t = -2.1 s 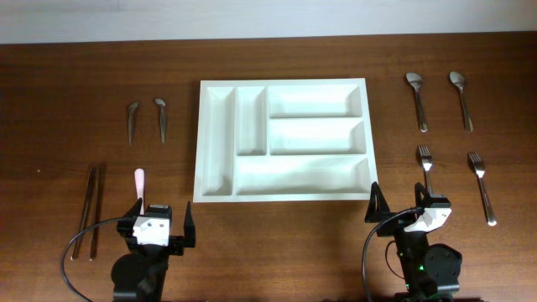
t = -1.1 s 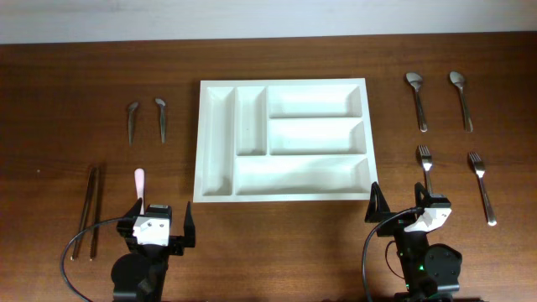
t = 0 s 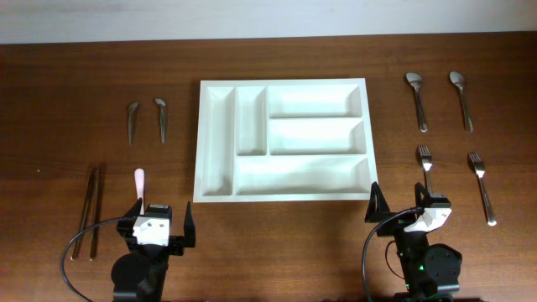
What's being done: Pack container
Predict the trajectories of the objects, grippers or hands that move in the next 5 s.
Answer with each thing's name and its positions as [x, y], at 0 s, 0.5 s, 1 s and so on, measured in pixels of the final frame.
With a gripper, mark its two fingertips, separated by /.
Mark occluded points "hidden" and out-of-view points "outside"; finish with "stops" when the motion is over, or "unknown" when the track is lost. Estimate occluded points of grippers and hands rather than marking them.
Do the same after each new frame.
robot's right gripper: [375, 184]/[415, 184] [375, 184]/[415, 184] [379, 187]/[423, 181] [400, 159]/[455, 151] [393, 92]/[440, 85] [427, 103]/[468, 110] [415, 86]/[454, 88] [392, 98]/[427, 99] [396, 108]/[431, 107] [400, 99]/[435, 96] [395, 108]/[429, 105]

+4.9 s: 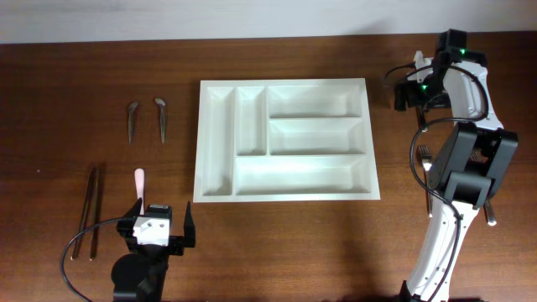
large metal spoon: [418, 101] [418, 101] [418, 101] [418, 101] [418, 100] [419, 100] [419, 100] [417, 96] [413, 68] [386, 49] [354, 61]
robot's right gripper: [396, 107]/[430, 104] [395, 107]/[429, 105] [394, 106]/[428, 104] [398, 105]/[432, 103] [404, 106]/[436, 105] [415, 107]/[424, 106] [419, 106]/[419, 106] [416, 100]/[417, 100] [410, 71]/[411, 71] [379, 53]/[379, 53] [343, 62]/[343, 63]

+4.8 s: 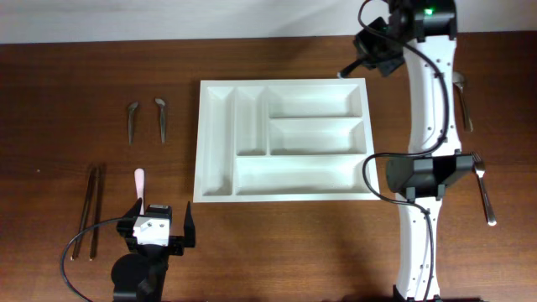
large metal spoon: [370, 56] [330, 68] [322, 89] [319, 97] [318, 98] [315, 109] stops
robot's right gripper: [357, 60]/[357, 61] [322, 69]/[323, 70] [318, 90]/[318, 91] [316, 98]/[316, 98] [311, 91]/[312, 96] [307, 74]/[310, 97] [342, 18]/[375, 39] [440, 47]/[481, 52] [461, 87]/[500, 90] [452, 101]/[490, 99] [447, 107]/[483, 105]

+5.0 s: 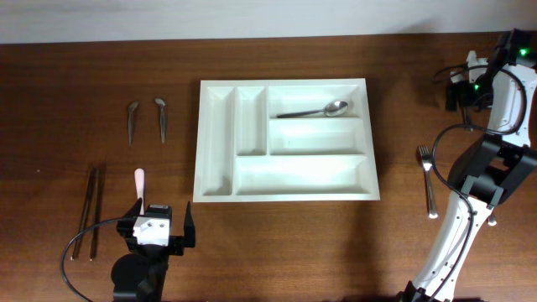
large metal spoon: [462, 100] [462, 100] [462, 100] [462, 100] [460, 100] [459, 101] [460, 96] [449, 76] [408, 89] [406, 109] [407, 109]
robot's right gripper: [447, 107]/[483, 105] [444, 111]/[480, 109] [443, 109]/[478, 108] [442, 110]/[476, 111] [451, 108]/[465, 109] [459, 106]/[459, 106] [462, 102]/[462, 102] [448, 71]/[448, 71] [391, 63]/[391, 63] [379, 55]/[390, 67] [407, 61]/[443, 75]

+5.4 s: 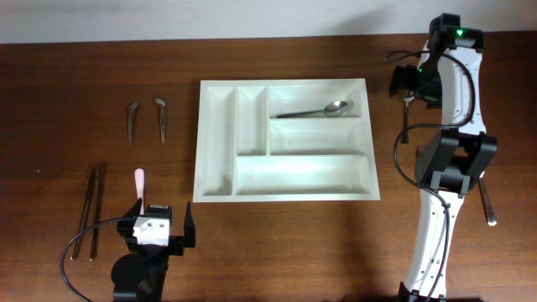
large metal spoon: [407, 109] [407, 109] [407, 109] [407, 109] [407, 109] [408, 110] [404, 108] [398, 91] [376, 70] [340, 78] [314, 89]
robot's right gripper: [391, 95]/[425, 106] [392, 106]/[424, 112] [392, 108]/[425, 112] [391, 113]/[423, 117] [393, 116]/[420, 119] [406, 115]/[409, 115] [405, 114]/[406, 115] [398, 80]/[398, 80] [375, 66]/[375, 66] [322, 77]/[322, 77] [314, 88]/[314, 88]

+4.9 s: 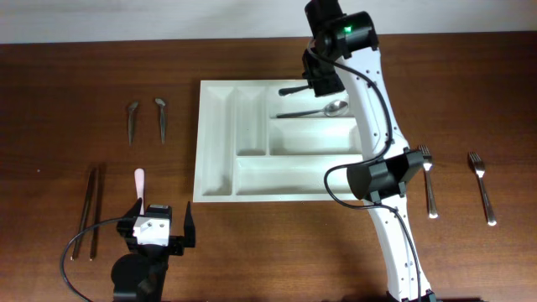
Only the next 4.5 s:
large metal spoon: [315, 86] [314, 98] [308, 109] stops
robot's right gripper: [315, 85]/[315, 85] [312, 97]/[312, 98] [310, 90]/[312, 98] [328, 64]/[357, 85] [387, 37]/[440, 37] [419, 121]/[474, 119] [419, 178]/[464, 175] [411, 186]/[450, 185] [408, 186]/[445, 186] [407, 190]/[443, 190]

